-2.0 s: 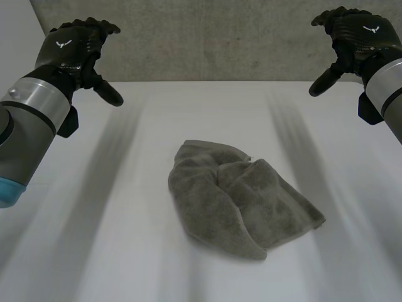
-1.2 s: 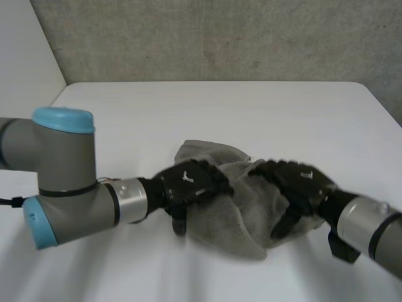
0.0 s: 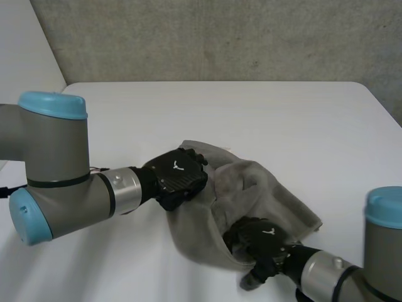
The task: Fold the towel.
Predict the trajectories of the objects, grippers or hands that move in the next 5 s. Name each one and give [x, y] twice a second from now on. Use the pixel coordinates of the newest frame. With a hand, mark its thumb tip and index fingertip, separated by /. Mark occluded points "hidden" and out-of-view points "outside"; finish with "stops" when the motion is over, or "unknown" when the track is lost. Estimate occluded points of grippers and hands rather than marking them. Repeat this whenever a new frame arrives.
grey towel: [234, 206] [217, 180] [229, 192] [224, 136] [218, 101] [211, 150] [207, 179] [207, 179] [207, 179] [204, 179] [203, 181]
left black-gloved robot hand: [182, 200]/[200, 189] [178, 167]/[214, 107] [187, 200]/[219, 147] [178, 126]/[199, 96] [169, 81]/[182, 65] [158, 154]/[178, 110] [152, 197]/[175, 145] [152, 196]/[172, 163] [153, 196]/[169, 182] [148, 211]/[166, 196] [150, 211]/[171, 189]
right black-gloved robot hand: [244, 286]/[230, 249] [231, 171]/[220, 161] [269, 201]/[255, 192] [275, 117]/[261, 102] [279, 68]/[262, 44] [273, 160]/[249, 113] [268, 218]/[240, 158] [264, 226]/[239, 169] [261, 234]/[239, 179] [241, 204]/[229, 188] [241, 214]/[230, 192]

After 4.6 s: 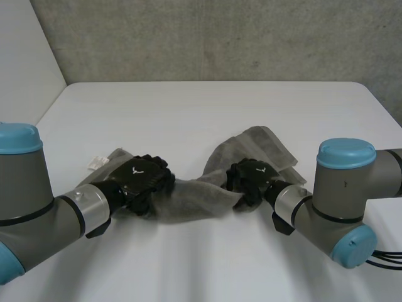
left black-gloved robot hand: [147, 213]/[168, 194] [150, 211]/[171, 189] [152, 211]/[175, 184] [149, 230]/[180, 185] [161, 222]/[185, 189] [150, 232]/[172, 200] [158, 230]/[191, 183] [166, 230]/[197, 189] [165, 214]/[188, 186] [163, 192]/[178, 175] [162, 187]/[174, 172]
right black-gloved robot hand: [240, 206]/[229, 189] [242, 215]/[230, 193] [243, 225]/[231, 197] [241, 229]/[227, 200] [239, 227]/[227, 200] [237, 226]/[226, 201] [234, 229]/[223, 204] [235, 226]/[224, 205] [236, 210]/[227, 193] [237, 189]/[228, 177] [240, 180]/[230, 171]

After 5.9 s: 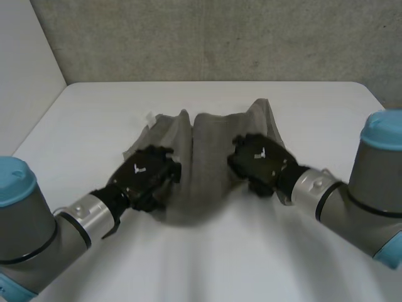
left black-gloved robot hand: [161, 208]/[177, 181] [160, 200]/[179, 168] [150, 215]/[183, 191] [134, 214]/[167, 191] [122, 215]/[156, 181] [111, 215]/[145, 171] [105, 212]/[142, 166] [109, 206]/[152, 168] [116, 206]/[162, 170] [118, 201]/[160, 170] [122, 200]/[149, 183]
right black-gloved robot hand: [251, 186]/[235, 173] [264, 218]/[233, 161] [282, 215]/[256, 158] [281, 219]/[253, 162] [279, 220]/[252, 163] [278, 221]/[250, 165] [278, 222]/[249, 166] stops

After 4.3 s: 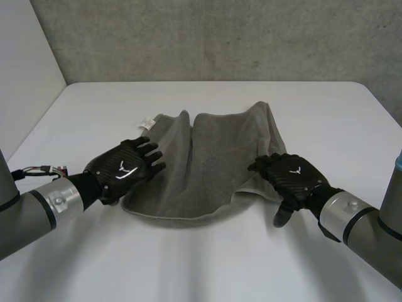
grey towel: [203, 164] [203, 164] [203, 163] [203, 162] [202, 160] [201, 157] [201, 155] [201, 155] [204, 156] [208, 157] [218, 138]
left black-gloved robot hand: [116, 202]/[165, 165] [120, 200]/[153, 178] [123, 196]/[143, 185] [118, 183]/[133, 175] [114, 170]/[123, 165] [104, 154]/[111, 149] [92, 149]/[99, 142] [88, 150]/[95, 142] [88, 156]/[95, 147] [90, 162]/[96, 152] [88, 138]/[95, 126]
right black-gloved robot hand: [278, 225]/[249, 169] [278, 224]/[249, 169] [277, 222]/[250, 167] [271, 213]/[252, 160] [265, 204]/[254, 152] [266, 194]/[264, 144] [279, 188]/[279, 144] [292, 188]/[282, 164] [305, 178]/[291, 161] [319, 164]/[301, 152] [338, 120]/[321, 107]

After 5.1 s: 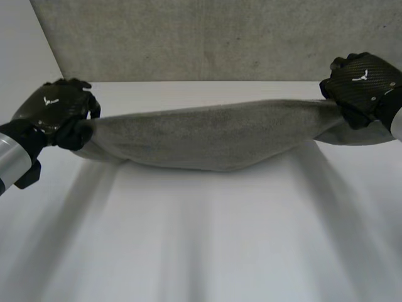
grey towel: [220, 133] [222, 168] [221, 170] [221, 170] [222, 168] [223, 167] [224, 166] [227, 163] stops
left black-gloved robot hand: [88, 132]/[95, 120] [100, 155]/[107, 145] [97, 159]/[103, 149] [94, 162]/[101, 154] [97, 164]/[104, 155] [107, 160]/[115, 150] [117, 157]/[125, 145] [127, 151]/[134, 137] [132, 150]/[141, 122] [127, 161]/[141, 111] [124, 204]/[141, 152]
right black-gloved robot hand: [342, 110]/[326, 96] [327, 172]/[301, 130] [330, 197]/[312, 161] [337, 203]/[325, 179] [343, 178]/[333, 168] [339, 150]/[330, 141] [335, 123]/[327, 115] [326, 122]/[319, 113] [323, 121]/[314, 96] [336, 126]/[321, 82] [357, 181]/[340, 156]

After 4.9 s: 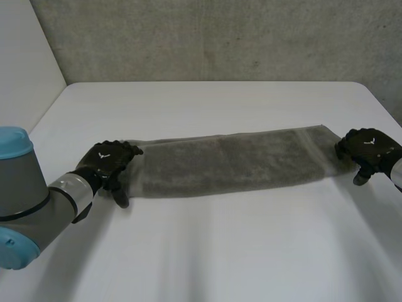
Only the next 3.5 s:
grey towel: [227, 164] [227, 164] [235, 164] [236, 164] [205, 166] [198, 168] stops
left black-gloved robot hand: [124, 205]/[141, 152] [121, 202]/[138, 149] [121, 200]/[136, 146] [120, 197]/[135, 143] [113, 193]/[127, 135] [133, 178]/[146, 120] [149, 179]/[158, 124] [160, 182]/[164, 131]
right black-gloved robot hand: [357, 182]/[340, 157] [356, 178]/[340, 155] [371, 150]/[360, 134] [350, 117]/[341, 104] [174, 161]/[161, 150] [176, 172]/[143, 140] [226, 179]/[202, 155] [267, 187]/[256, 176]

